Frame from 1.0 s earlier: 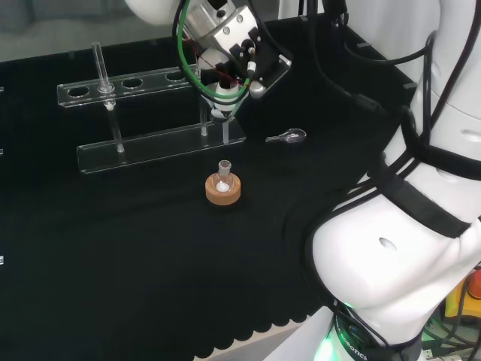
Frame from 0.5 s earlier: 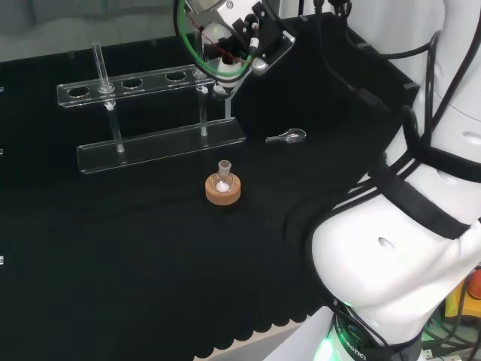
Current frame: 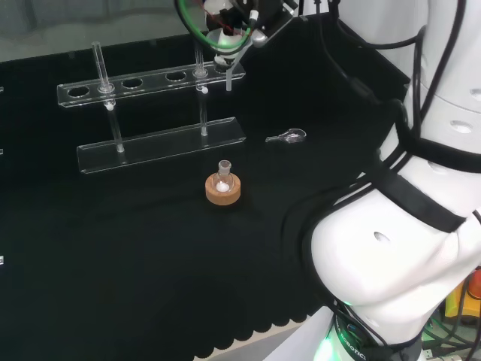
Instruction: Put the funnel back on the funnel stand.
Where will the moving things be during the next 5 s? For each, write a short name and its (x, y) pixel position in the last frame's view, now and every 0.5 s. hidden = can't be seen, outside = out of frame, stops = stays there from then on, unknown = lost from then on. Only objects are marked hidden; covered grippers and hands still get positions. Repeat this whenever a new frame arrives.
translucent plastic funnel: (229, 57) (228, 35) (235, 30) (239, 31) (237, 33) (234, 35) (232, 40) (230, 46) (228, 51) (227, 58) (224, 66)
robot's hand: (220, 55) (218, 30) (228, 26) (232, 27) (227, 29) (224, 30) (224, 36) (222, 42) (219, 48) (218, 49) (215, 44)

